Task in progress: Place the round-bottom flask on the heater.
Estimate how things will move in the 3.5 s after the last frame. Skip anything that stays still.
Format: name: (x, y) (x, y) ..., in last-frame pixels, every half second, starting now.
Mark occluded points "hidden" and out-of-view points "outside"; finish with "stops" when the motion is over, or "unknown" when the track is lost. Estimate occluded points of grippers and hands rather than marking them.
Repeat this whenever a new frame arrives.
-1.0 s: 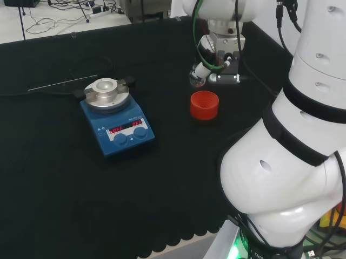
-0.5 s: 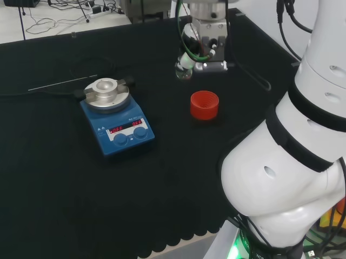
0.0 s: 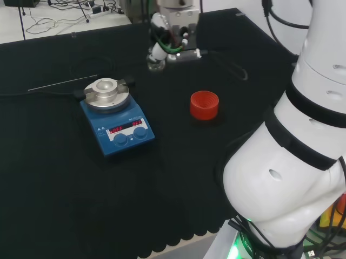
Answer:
round-bottom glass flask: (156, 63) (132, 58) (109, 62) (103, 72) (103, 77) (104, 79) stops
robot's hand: (155, 56) (131, 51) (108, 55) (103, 65) (103, 70) stops

